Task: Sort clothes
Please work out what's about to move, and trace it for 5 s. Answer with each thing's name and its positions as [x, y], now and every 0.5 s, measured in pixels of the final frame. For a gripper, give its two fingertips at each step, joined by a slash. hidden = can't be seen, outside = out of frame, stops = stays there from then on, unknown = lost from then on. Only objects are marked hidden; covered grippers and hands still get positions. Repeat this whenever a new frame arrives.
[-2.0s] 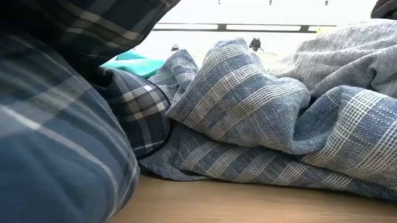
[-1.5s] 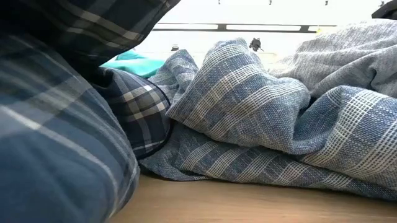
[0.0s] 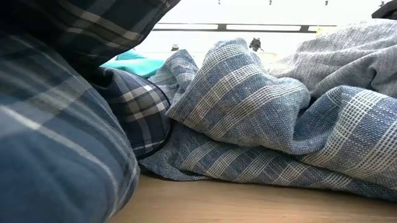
robot's right gripper: [303, 76]/[300, 82] [303, 76]/[300, 81] [303, 76]/[300, 82] [303, 76]/[300, 81] [303, 75]/[300, 81] [301, 65]/[299, 73] [312, 6]/[308, 16] outside outside/[308, 9] [334, 28]/[323, 42] [327, 119]/[326, 119]

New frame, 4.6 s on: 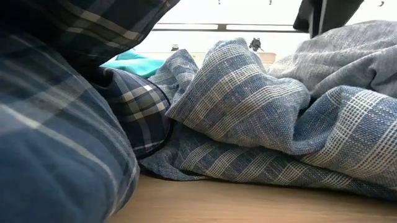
gray garment: [343, 62] [342, 55] [316, 42] [246, 27] [221, 28] [230, 42] [238, 55] [242, 61] [242, 61] [239, 62] [219, 52]
robot's right gripper: [326, 40]/[316, 54] [324, 97]/[324, 97] outside outside outside [202, 28]/[203, 28] [217, 40]/[221, 45] outside [275, 35]/[282, 39] [229, 100]/[239, 100] [197, 14]/[197, 14]

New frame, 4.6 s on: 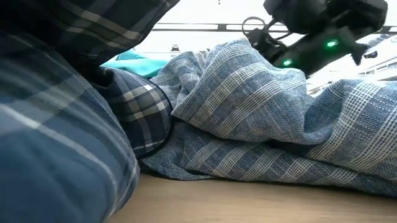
gray garment: [239, 62] [215, 49] [190, 36] hidden hidden hidden hidden hidden hidden hidden hidden
teal garment: [136, 68] [136, 68] [136, 68] [136, 68] [136, 68] [136, 68] [136, 69] [157, 56] [183, 40] [196, 23] [194, 28]
robot's right gripper: [223, 102]/[230, 101] outside [191, 8]/[191, 8] [211, 69]/[215, 70] [239, 6]/[244, 12] outside [194, 71]/[198, 71] [180, 154]/[181, 153] outside outside [199, 22]/[199, 22]

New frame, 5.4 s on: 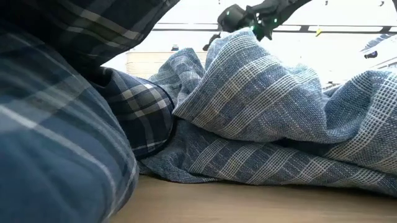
robot's left gripper: [107, 45]/[104, 40] [107, 45]/[104, 40] [107, 45]/[104, 40] [108, 44]/[106, 37] [110, 22]/[105, 12] [132, 66]/[128, 58] [120, 115]/[117, 112] [109, 88]/[109, 88] [126, 76]/[122, 74] [118, 102]/[109, 102] [105, 123]/[97, 126]
robot's right gripper: [204, 87]/[207, 88] [207, 46]/[212, 50] outside/[256, 4] [285, 44]/[285, 55] [291, 102]/[292, 111] [286, 98]/[287, 107] [284, 83]/[284, 94] stops

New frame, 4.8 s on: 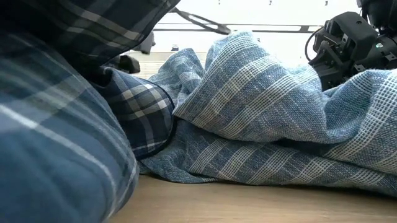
black garment with white label: hidden hidden [167, 43] [183, 34] [191, 35] [187, 45] hidden hidden hidden hidden hidden
robot's left gripper: [107, 119]/[97, 121] [105, 106]/[104, 106] outside outside [186, 3]/[187, 3] [189, 34]/[193, 31] outside [90, 12]/[91, 5] [44, 73]/[40, 66] [37, 150]/[37, 150] [71, 71]/[71, 71]

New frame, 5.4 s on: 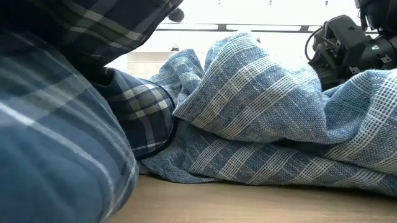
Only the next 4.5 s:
robot's left gripper: outside [170, 13]/[170, 13] outside outside outside outside outside [161, 29]/[162, 25] [133, 120]/[134, 119] [115, 155]/[114, 155]

